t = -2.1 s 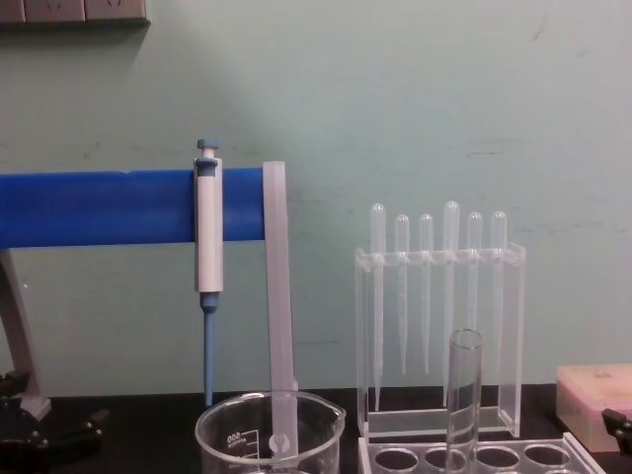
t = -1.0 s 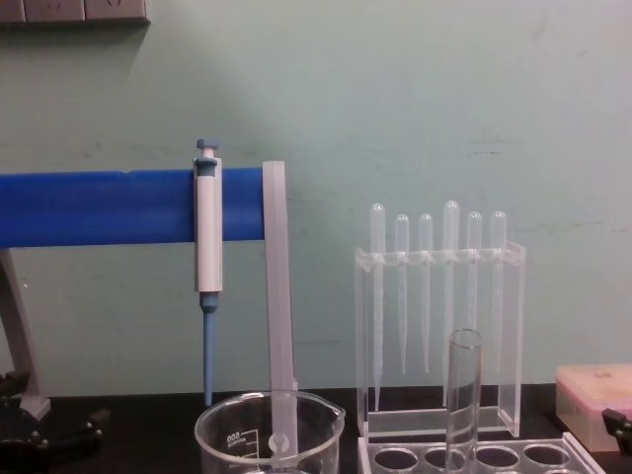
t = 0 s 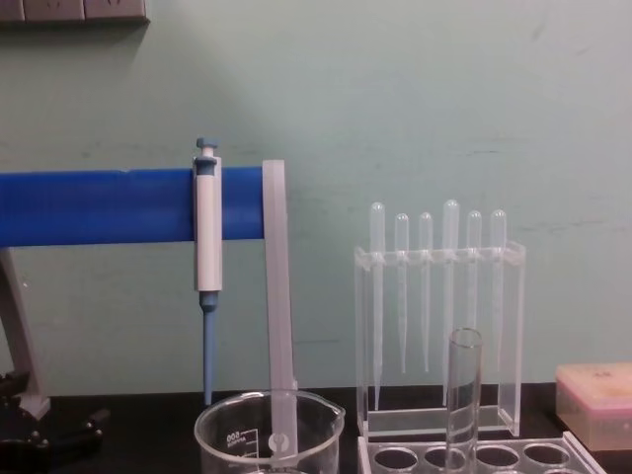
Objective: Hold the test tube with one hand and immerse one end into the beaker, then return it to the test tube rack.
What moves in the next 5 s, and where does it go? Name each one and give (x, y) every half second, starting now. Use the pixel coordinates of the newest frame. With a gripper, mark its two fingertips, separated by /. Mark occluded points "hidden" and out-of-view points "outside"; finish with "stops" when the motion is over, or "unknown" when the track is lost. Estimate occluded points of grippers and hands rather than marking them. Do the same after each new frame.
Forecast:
glass test tube: (460, 458) (460, 458) (460, 458) (462, 458) (466, 456) (470, 454) (474, 444) (471, 416) (468, 378) (466, 343) (468, 308)
robot's right gripper: outside (581, 449)/outside (459, 462)/(530, 387) (418, 441)/(492, 372) (406, 417)/(473, 363) (428, 398)/(460, 373) (440, 377)/(458, 363) (439, 348)/(458, 336) (434, 300)/(452, 290) (434, 274)/(452, 266) (431, 241)/(448, 234)

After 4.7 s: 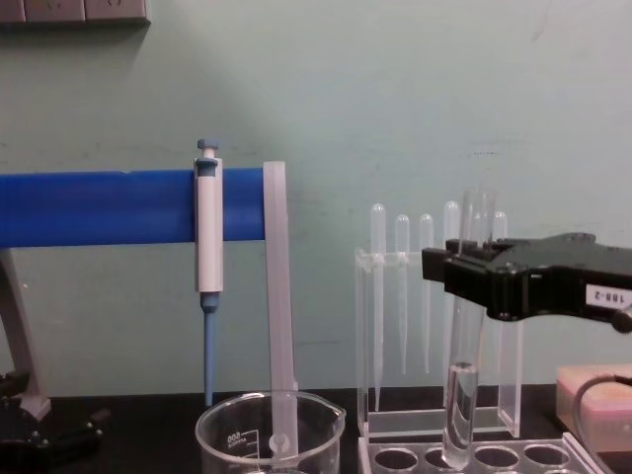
glass test tube: (467, 331) (469, 293) (469, 293) (454, 277) (428, 249) (368, 249) (301, 255) (265, 277) (259, 311) (260, 339) (262, 362)
robot's right gripper: (433, 263)/(450, 256) (433, 226)/(450, 219) (433, 226)/(450, 219) (433, 227)/(450, 221) (402, 188)/(419, 182) (307, 161)/(325, 155) (249, 181)/(268, 175) (227, 218)/(245, 211) (222, 248)/(239, 241) (225, 282)/(242, 274) (226, 305)/(243, 296)

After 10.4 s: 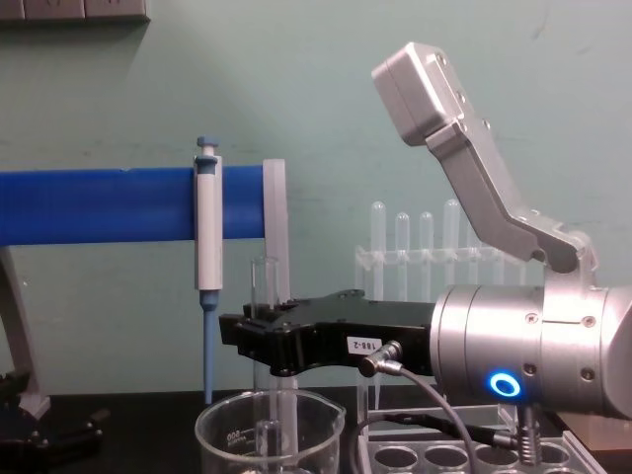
glass test tube: (268, 388) (268, 388) (268, 388) (268, 388) (268, 388) (268, 388) (268, 388) (268, 388) (268, 388) (269, 385) (269, 350)
robot's right gripper: (231, 328)/(249, 319) (231, 329)/(249, 320) (231, 328)/(249, 320) (231, 328)/(249, 320) (231, 328)/(249, 319) (231, 328)/(249, 320) (231, 329)/(249, 320) (231, 328)/(249, 320) (231, 328)/(249, 320) (232, 328)/(250, 319) (230, 294)/(247, 285)

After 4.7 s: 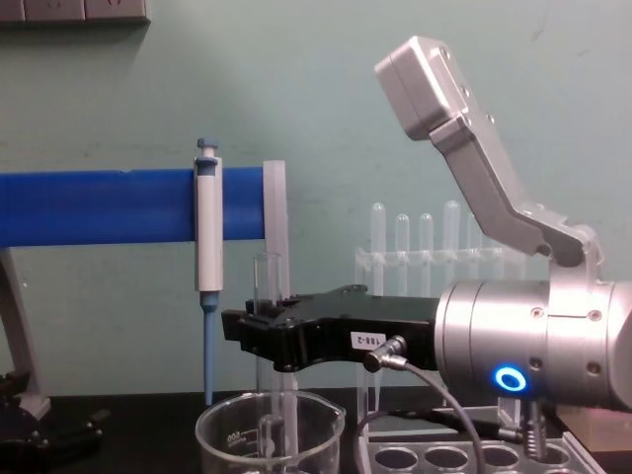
glass test tube: (271, 383) (267, 328) (273, 277) (315, 238) (379, 230) (441, 271) (449, 315) (454, 353) (457, 377) (461, 395) (462, 411)
robot's right gripper: (234, 324)/(251, 315) (226, 276)/(244, 267) (226, 209)/(244, 202) (252, 158)/(270, 153) (349, 165)/(365, 159) (414, 216)/(430, 209) (413, 261)/(429, 253) (419, 290)/(436, 282) (423, 319)/(439, 310) (425, 332)/(442, 323) (426, 349)/(442, 340)

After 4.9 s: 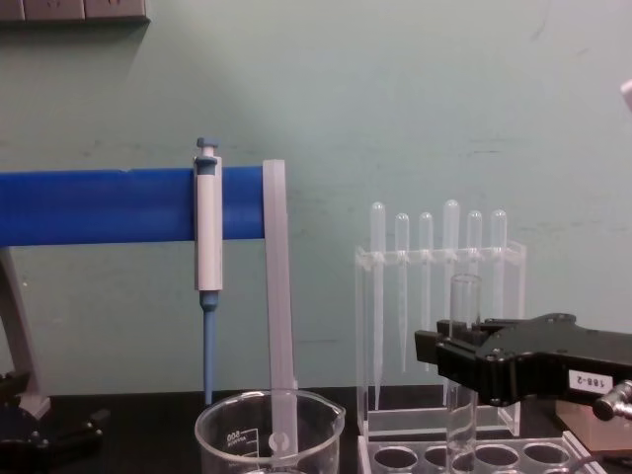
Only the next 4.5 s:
glass test tube: (462, 408) (463, 423) (469, 426) (473, 429) (474, 430) (475, 431) (480, 436) (486, 441) stops
robot's right gripper: (426, 346)/(442, 337) (426, 362)/(442, 353) (427, 369)/(444, 359) (412, 368)/(460, 342) (460, 324)/(531, 292) (520, 278)/(594, 250) (585, 282)/outside (629, 364)/outside outside outside

